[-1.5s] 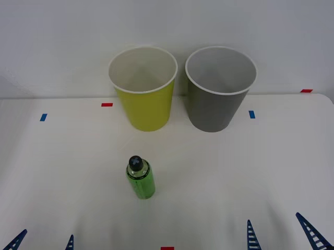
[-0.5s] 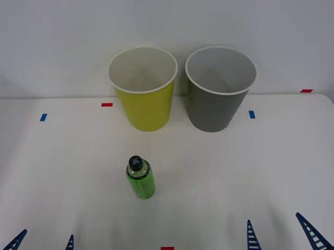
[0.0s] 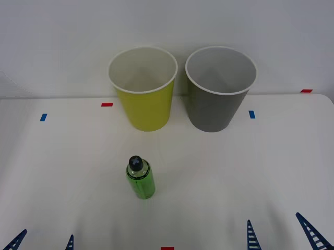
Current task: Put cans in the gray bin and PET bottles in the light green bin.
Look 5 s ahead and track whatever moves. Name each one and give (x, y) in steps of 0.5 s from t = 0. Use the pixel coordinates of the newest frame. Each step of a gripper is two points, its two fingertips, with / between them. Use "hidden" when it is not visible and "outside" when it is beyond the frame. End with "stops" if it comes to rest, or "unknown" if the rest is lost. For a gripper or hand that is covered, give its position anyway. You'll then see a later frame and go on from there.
robot's left gripper: (70, 237)/(28, 232) (70, 237)/(28, 232) (70, 237)/(28, 232) (70, 237)/(28, 232) (74, 243)/(34, 228) (103, 222)/(73, 195) (135, 211)/(108, 182) (147, 192)/(119, 166) (156, 179)/(127, 156) (162, 178)/(132, 156) (161, 171)/(143, 158)

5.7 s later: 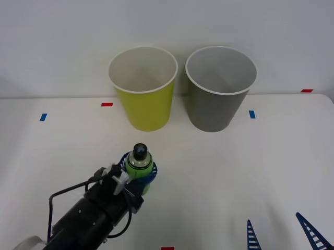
green PET bottle with black cap: (139, 170) (117, 155) (97, 145) (80, 116) (74, 76) (99, 40) (120, 30) (137, 33) (135, 57) (133, 82) (136, 87)
robot's left gripper: (151, 161)/(145, 156) (130, 144)/(123, 140) (110, 133)/(102, 130) (93, 108)/(85, 104) (89, 65)/(80, 61) (113, 28)/(105, 24) (134, 19)/(127, 15) (149, 16)/(142, 13) (157, 18)/(143, 12) (158, 38)/(122, 22) (123, 102)/(86, 87)

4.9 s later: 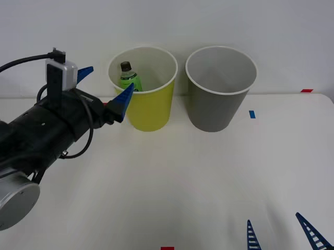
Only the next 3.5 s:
green PET bottle with black cap: (134, 89) (143, 85) (146, 85) (143, 91) (143, 98) stops
robot's left gripper: (131, 86)/(94, 70) (111, 128)/(74, 115) (103, 137)/(64, 127) (103, 170)/(67, 157) (81, 197)/(40, 190) (77, 217)/(34, 213) stops

